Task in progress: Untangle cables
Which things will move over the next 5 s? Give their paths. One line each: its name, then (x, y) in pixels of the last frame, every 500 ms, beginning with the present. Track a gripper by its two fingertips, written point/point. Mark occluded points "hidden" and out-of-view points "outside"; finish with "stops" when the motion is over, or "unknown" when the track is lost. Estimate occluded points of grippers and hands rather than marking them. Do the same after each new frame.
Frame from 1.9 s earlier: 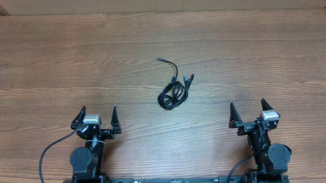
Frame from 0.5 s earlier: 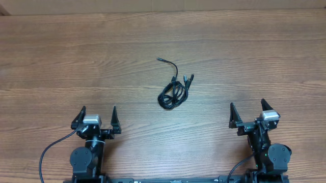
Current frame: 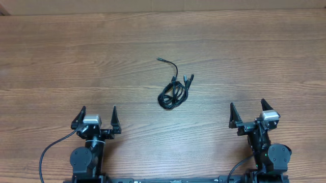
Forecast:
robot's left gripper: (87, 107)/(114, 107) (87, 107)/(114, 107) (90, 107)/(116, 107) (101, 108)/(126, 113) (103, 99)/(128, 103) (127, 83)/(150, 91) (147, 84)/(169, 94) (151, 84)/(171, 92) (153, 81)/(172, 89) (152, 83)/(172, 91) (153, 84)/(170, 91)

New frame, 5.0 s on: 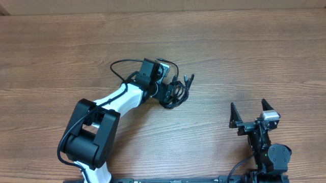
black cable bundle: (175, 91) (174, 91) (174, 90) (172, 90) (171, 90) (169, 91) (168, 91) stops
robot's left gripper: (153, 84)/(170, 91) (153, 84)/(170, 91) (155, 83)/(170, 90) (155, 84)/(165, 89) (158, 81)/(162, 83) (151, 79)/(166, 87) (155, 84)/(168, 92) (153, 80)/(171, 91) (135, 74)/(155, 86) (141, 81)/(157, 96) (143, 77)/(159, 92)

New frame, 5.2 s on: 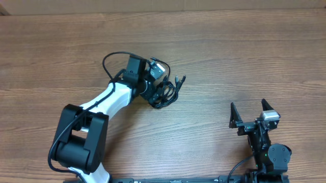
black cable bundle: (166, 92) (166, 92) (167, 87) (169, 81) (174, 78) (183, 77) (192, 77) (198, 80) (197, 74) (205, 77) (210, 80)
robot's left gripper: (144, 77)/(160, 92) (148, 79)/(161, 92) (159, 86)/(159, 87) (162, 81)/(162, 82) (160, 69)/(161, 70) (170, 67)/(171, 67) (179, 70)/(180, 70) (184, 74)/(184, 75) (182, 68)/(183, 68) (192, 72)/(193, 72) (196, 74)/(197, 74)
robot's right gripper: (233, 103)/(261, 100) (233, 103)/(261, 100) (233, 103)/(261, 100) (233, 103)/(261, 100) (233, 102)/(260, 97) (234, 106)/(257, 99) (214, 95)/(225, 87) (212, 94)/(217, 91) (212, 95)/(217, 92) (214, 91)/(217, 88) (215, 90)/(215, 90)

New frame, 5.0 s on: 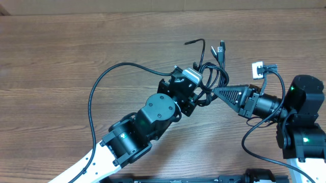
black cable bundle: (210, 80) (208, 82) (206, 83) (201, 79) (190, 69) (196, 70) (207, 78) (203, 77) (196, 73) (193, 71) (200, 77)
robot's left gripper: (196, 74)/(197, 74) (193, 71)/(194, 72) (192, 70)/(193, 70) (190, 69)/(191, 69) (174, 61)/(175, 61) (182, 63)/(183, 63) (197, 72)/(197, 72) (194, 71)/(195, 71) (184, 66)/(184, 66) (177, 62)/(178, 62) (197, 73)/(198, 74)
robot's right gripper: (215, 90)/(215, 90) (213, 96)/(213, 96) (212, 100)/(212, 100) (212, 100)/(212, 100) (211, 104)/(211, 104) (211, 107)/(211, 100) (212, 96)/(213, 94) (212, 98)/(212, 98) (211, 107)/(211, 107) (211, 111)/(211, 105) (212, 99)/(213, 97)

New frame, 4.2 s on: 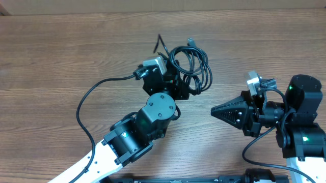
black cable bundle: (190, 68) (197, 74) (204, 80) (207, 82) (200, 75) (206, 79) (209, 82) (207, 81) (193, 78) (199, 80) (207, 85)
robot's left gripper: (175, 62)/(175, 61) (189, 68)/(190, 68) (197, 72)/(198, 73) (195, 71)/(196, 71) (188, 65)/(189, 66) (194, 68)/(195, 69) (200, 72)/(200, 72) (194, 70)/(195, 70) (176, 68)/(177, 68) (186, 72)/(187, 72) (195, 74)/(196, 74)
robot's right gripper: (212, 112)/(212, 112) (211, 105)/(213, 96) (212, 98)/(212, 98) (212, 100)/(212, 100) (211, 103)/(211, 102) (210, 106)/(212, 99) (212, 101)/(212, 101) (211, 107)/(211, 107) (211, 112)/(211, 112) (210, 106)/(215, 94) (212, 100)/(212, 100)

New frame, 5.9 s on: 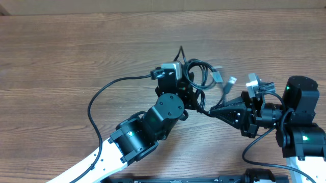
black cable bundle: (202, 83) (193, 77) (193, 79) (199, 85) (206, 88) (211, 90) (211, 89) (209, 91) stops
robot's left gripper: (189, 73)/(190, 73) (181, 70)/(182, 70) (180, 71)/(181, 71) (184, 77)/(185, 78) (197, 78)/(198, 78) (205, 81)/(205, 82) (200, 77)/(201, 78) (171, 66)/(200, 82) (161, 77)/(189, 96) (145, 79)/(175, 95) (151, 80)/(177, 99)
robot's right gripper: (211, 112)/(211, 112) (210, 113)/(211, 103) (210, 101)/(221, 95) (209, 102)/(218, 94) (212, 96)/(214, 96) (213, 95)/(213, 95) (213, 94)/(213, 94) (213, 94)/(213, 94) (213, 92)/(213, 92) (213, 90)/(213, 90) (214, 95)/(214, 95)

